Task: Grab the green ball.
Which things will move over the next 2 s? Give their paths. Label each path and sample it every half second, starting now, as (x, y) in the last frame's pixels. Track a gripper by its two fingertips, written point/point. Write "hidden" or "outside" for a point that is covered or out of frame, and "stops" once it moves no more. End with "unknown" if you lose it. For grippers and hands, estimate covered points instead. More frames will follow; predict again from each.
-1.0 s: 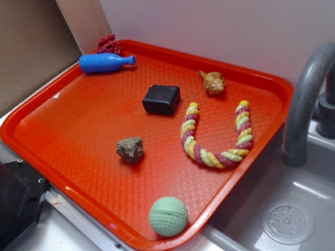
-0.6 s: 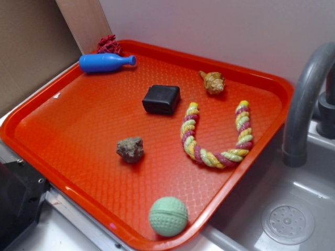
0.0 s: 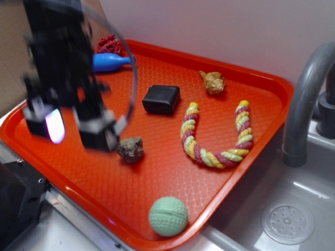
black robot gripper: (46, 135)/(99, 147) (77, 204)/(124, 218) (93, 181)/(139, 187) (124, 209)/(166, 223) (141, 220)/(177, 237)

